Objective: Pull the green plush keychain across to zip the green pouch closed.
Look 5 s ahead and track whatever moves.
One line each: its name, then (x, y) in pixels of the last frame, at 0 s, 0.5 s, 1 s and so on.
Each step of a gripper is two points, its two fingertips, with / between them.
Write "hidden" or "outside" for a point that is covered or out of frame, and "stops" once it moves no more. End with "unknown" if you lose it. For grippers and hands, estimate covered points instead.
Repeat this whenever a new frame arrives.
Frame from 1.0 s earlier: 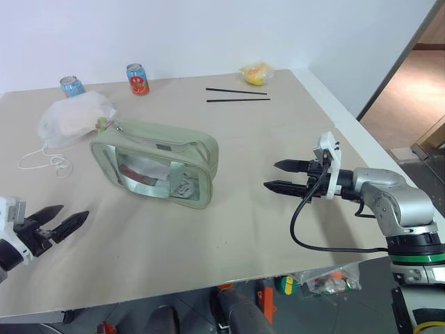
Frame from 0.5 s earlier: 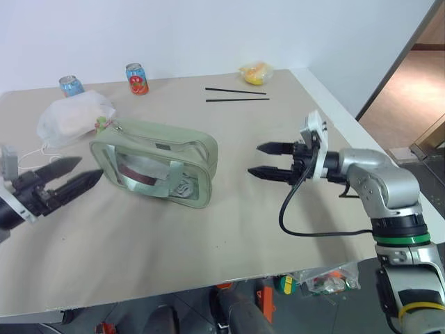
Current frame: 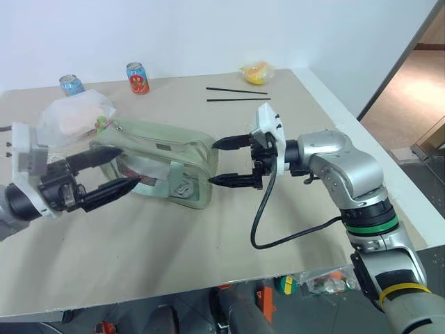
green zippered pouch: (155, 163) (158, 166) (166, 172) (171, 173) (172, 175) (172, 175) (172, 175) (178, 177) (172, 175) stops
green plush keychain: (102, 126) (101, 132) (104, 143) (109, 149) (108, 153) (108, 154) (104, 126) (172, 152) (168, 145) stops
left gripper: (123, 150)/(141, 179) (114, 149)/(132, 174) (87, 138)/(101, 154) (71, 161)/(74, 164) (102, 159)/(105, 161) (107, 162)/(111, 166) (99, 128)/(104, 133) (166, 148)/(172, 157) (85, 94)/(88, 97) (94, 188)/(104, 196) (116, 175)/(125, 184)
right gripper: (211, 145)/(208, 180) (209, 165)/(206, 181) (216, 180)/(213, 184) (223, 176)/(220, 180) stops

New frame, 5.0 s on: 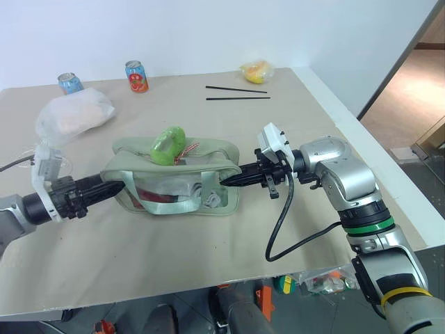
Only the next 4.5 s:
green zippered pouch: (172, 175) (175, 178) (179, 180) (181, 181) (183, 181) (185, 181) (186, 181) (188, 180) (190, 179) (192, 179)
green plush keychain: (168, 145) (170, 148) (176, 152) (180, 154) (183, 154) (186, 154) (212, 159) (243, 165) (264, 178) (255, 199)
left gripper: (116, 175)/(125, 184) (123, 180)/(127, 183) (128, 181)/(131, 184) (130, 181)/(133, 184) (132, 182)/(135, 184) (134, 182)/(137, 184) (137, 183)/(140, 185) (139, 184)/(142, 186) (140, 184)/(144, 186) (137, 179)/(147, 187)
right gripper: (222, 179)/(220, 183) (224, 178)/(221, 182) (245, 133)/(244, 157) (230, 112)/(229, 137) (210, 127)/(207, 144) (190, 141)/(186, 150) (216, 149)/(213, 157) (246, 160)/(243, 165) (260, 175)/(259, 179) (279, 153)/(267, 170)

